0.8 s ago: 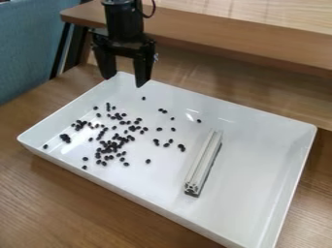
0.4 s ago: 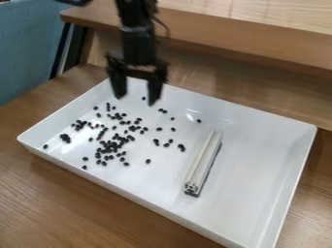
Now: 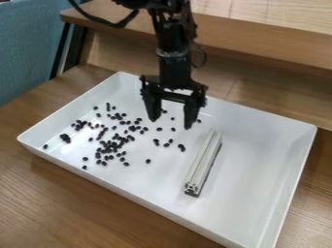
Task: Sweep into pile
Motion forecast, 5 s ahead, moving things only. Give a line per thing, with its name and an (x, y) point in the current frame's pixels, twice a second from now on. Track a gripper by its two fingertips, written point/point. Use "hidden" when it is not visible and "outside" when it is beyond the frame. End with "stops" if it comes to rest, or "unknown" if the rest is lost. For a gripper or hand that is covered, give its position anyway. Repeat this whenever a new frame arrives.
silver aluminum bar: (204, 162) (204, 162) (204, 162) (204, 162) (204, 162) (203, 162) (185, 164) (157, 153) (136, 137) (129, 127) (120, 119)
small black beans: (117, 136) (117, 136) (117, 136) (117, 136) (117, 136) (117, 136) (117, 136) (115, 134) (112, 132) (108, 128) (104, 124)
black robot gripper: (154, 121)/(187, 129) (161, 141)/(196, 149) (169, 157)/(206, 166) (181, 169)/(219, 179) (187, 171)/(223, 182) (191, 169)/(214, 177) (175, 168)/(191, 178) (149, 157)/(162, 167) (129, 141)/(138, 150) (123, 130)/(130, 138) (116, 123)/(123, 130)

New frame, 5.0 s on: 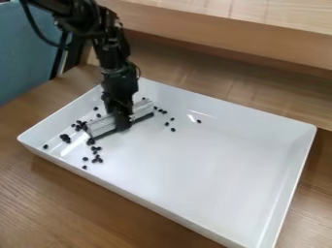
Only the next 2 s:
silver aluminum bar: (120, 119) (110, 116) (108, 115) stops
black robot gripper: (116, 123)/(123, 130) (104, 118)/(116, 127) (97, 115)/(118, 127) (95, 111)/(119, 123) (93, 91)/(117, 100)

